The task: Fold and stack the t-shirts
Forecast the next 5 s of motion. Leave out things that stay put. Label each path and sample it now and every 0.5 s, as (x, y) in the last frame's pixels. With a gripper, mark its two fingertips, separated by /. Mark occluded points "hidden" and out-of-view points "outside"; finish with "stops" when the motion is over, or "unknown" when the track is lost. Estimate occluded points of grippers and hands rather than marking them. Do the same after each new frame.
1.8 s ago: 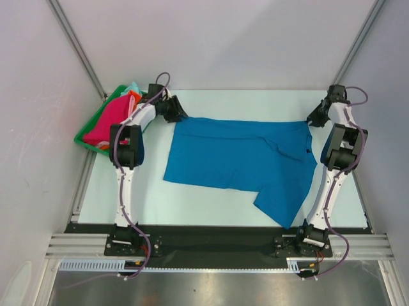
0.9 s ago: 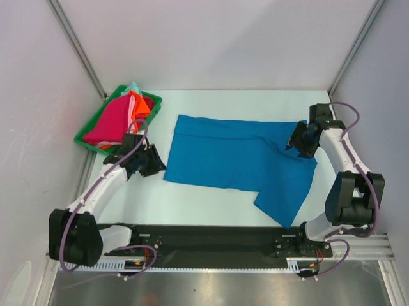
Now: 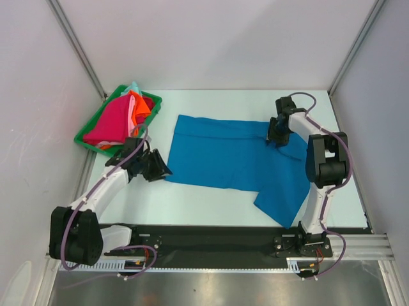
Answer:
robot's left gripper: (165, 177)/(171, 173) (167, 173)/(172, 170) (168, 172)/(173, 169) (169, 170)/(173, 168) (174, 150)/(179, 147) (185, 127)/(190, 124) (188, 128)/(191, 124) (187, 128)/(190, 125) (186, 128)/(190, 125) (186, 127)/(190, 124) (187, 121)/(191, 118)
robot's right gripper: (268, 144)/(276, 146) (273, 148)/(275, 148) (274, 147)/(274, 147) (271, 151)/(271, 151) (280, 142)/(285, 147) (306, 147)/(310, 153) (302, 156)/(306, 162) (302, 159)/(302, 159) (306, 156)/(306, 156) (301, 165)/(301, 166) (309, 128)/(317, 137)

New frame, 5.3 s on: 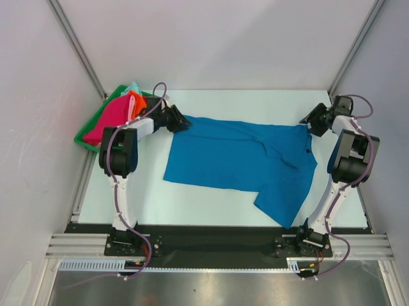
robot's left gripper: (188, 127)/(191, 124) (188, 130)/(191, 126) (188, 131)/(191, 128) (185, 133)/(189, 129) (173, 133)/(176, 131) (165, 177)/(171, 173) (167, 179)/(172, 174) (164, 173)/(164, 173) stops
robot's right gripper: (301, 122)/(308, 130) (302, 121)/(309, 127) (306, 127)/(306, 128) (310, 125)/(314, 129) (317, 128)/(330, 137) (280, 156)/(296, 164) (282, 173)/(299, 183) (279, 181)/(294, 191) (290, 202)/(298, 211) (293, 209)/(294, 211) (291, 208)/(291, 208)

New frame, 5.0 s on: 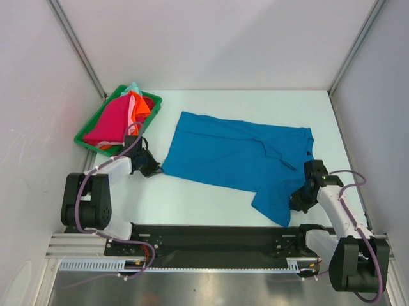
blue t-shirt: (246, 161) (246, 159) (244, 147) (245, 144) stops
robot's left gripper: (162, 171)/(162, 171) (161, 172)/(161, 172) (165, 155)/(165, 155) (172, 137)/(172, 137) (174, 135)/(174, 135) (173, 134)/(174, 133) (170, 129)/(181, 126) (184, 146)/(192, 144) (183, 149)/(189, 147) (180, 148)/(186, 146) (184, 146)/(190, 144)
robot's right gripper: (291, 208)/(291, 208) (304, 189)/(304, 189) (308, 161)/(308, 161) (306, 146)/(306, 146) (303, 138)/(303, 138) (302, 138)/(303, 139) (299, 125)/(307, 131) (243, 150)/(249, 152) (245, 153)/(251, 155) (251, 135)/(257, 137) (267, 142)/(277, 146)

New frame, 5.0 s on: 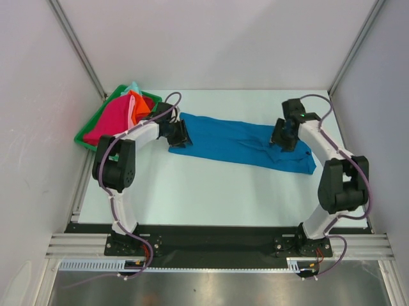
blue t-shirt: (244, 143) (244, 143) (244, 143) (244, 143) (244, 143) (244, 143) (245, 143) (247, 138) (250, 133) stops
robot's left gripper: (186, 146)/(192, 144) (197, 148)/(203, 146) (197, 150)/(202, 148) (196, 149)/(201, 148) (198, 154)/(206, 151) (241, 147)/(245, 144) (215, 154)/(221, 151) (194, 159)/(200, 157) (179, 159)/(189, 157) (177, 181)/(188, 180) (170, 177)/(182, 176)
robot's right gripper: (271, 147)/(281, 150) (259, 158)/(263, 159) (261, 150)/(262, 150) (263, 134)/(265, 134) (291, 145)/(301, 153) (303, 156)/(307, 161) (301, 167)/(306, 179) (307, 166)/(308, 170) (319, 136)/(319, 136) (306, 111)/(316, 120) (257, 156)/(269, 166)

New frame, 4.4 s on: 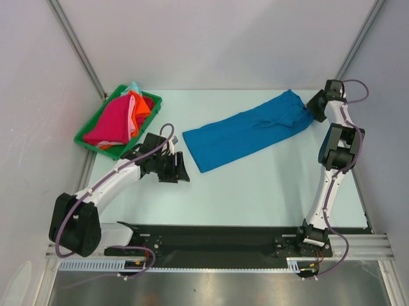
blue t-shirt: (251, 131) (251, 131) (251, 131) (251, 131) (253, 135) (256, 142) (258, 148) (258, 148) (258, 148) (255, 151) (252, 158)
robot's left gripper: (178, 181)/(189, 179) (171, 177)/(183, 176) (167, 179)/(178, 177) (164, 181)/(176, 178) (163, 176)/(174, 174) (166, 166)/(180, 163) (187, 176)/(200, 173) (197, 171)/(205, 170) (203, 173)/(204, 173) (202, 181)/(202, 181) (206, 203)/(206, 203)
robot's right gripper: (307, 111)/(315, 118) (272, 148)/(284, 159) (211, 167)/(217, 175) (202, 169)/(205, 177) (205, 169)/(205, 170) (228, 193)/(228, 193) (253, 199)/(270, 213) (286, 148)/(301, 162) (305, 117)/(315, 126) (305, 119)/(308, 123) (292, 109)/(295, 111)

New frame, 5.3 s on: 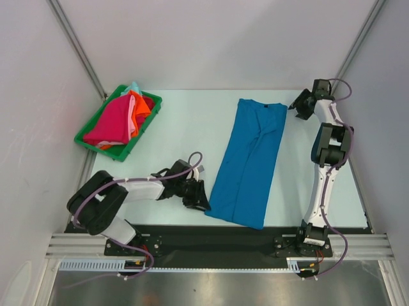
robot's left gripper: (206, 210)/(210, 209) (197, 198)/(206, 198) (193, 201)/(202, 201) (191, 201)/(200, 200) (192, 202)/(202, 201) (194, 200)/(204, 200) (194, 202)/(204, 201) (192, 200)/(203, 200) (192, 201)/(203, 201) (198, 203)/(207, 202) (204, 206)/(212, 206)
robot's right gripper: (290, 109)/(297, 116) (278, 131)/(278, 131) (264, 141)/(264, 141) (261, 136)/(261, 136) (257, 134)/(257, 134) (263, 138)/(263, 139) (259, 131)/(259, 131) (254, 133)/(255, 133) (253, 130)/(267, 137) (256, 203)/(269, 210) (258, 219)/(266, 225)

